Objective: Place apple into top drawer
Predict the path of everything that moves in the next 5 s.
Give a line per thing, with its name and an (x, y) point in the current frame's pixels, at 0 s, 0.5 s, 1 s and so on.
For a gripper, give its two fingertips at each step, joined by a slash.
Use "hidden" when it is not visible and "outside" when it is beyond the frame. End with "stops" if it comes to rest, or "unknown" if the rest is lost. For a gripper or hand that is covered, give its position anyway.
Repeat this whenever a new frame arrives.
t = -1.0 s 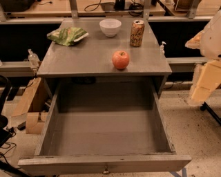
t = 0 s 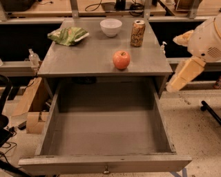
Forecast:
red apple: (121, 60) (121, 60) (121, 60) (121, 60) (121, 60) (121, 60) (121, 59) (119, 59) (119, 57) (121, 63) (118, 81)
robot gripper with yellow fingers: (170, 89)/(174, 40) (158, 81)/(167, 38) (146, 73)/(161, 36) (142, 73)/(156, 37) (129, 71)/(141, 42) (117, 71)/(127, 46) (110, 71)/(118, 50) (109, 66)/(114, 50) (111, 61)/(114, 49) (113, 68)/(116, 54) (110, 88)/(113, 72)

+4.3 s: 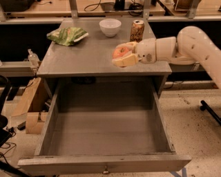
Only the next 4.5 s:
red apple: (122, 57) (119, 75) (117, 93) (114, 106) (111, 109) (107, 115) (103, 121) (101, 123) (100, 124) (99, 124)
robot gripper with yellow fingers: (114, 62)/(117, 48) (111, 81)/(114, 66) (108, 101)/(111, 84) (106, 115)/(108, 98) (103, 117)/(105, 101) (99, 122)/(102, 107) (96, 127)/(99, 113) (94, 129)/(97, 115) (93, 130)/(97, 116) (93, 131)/(96, 116)

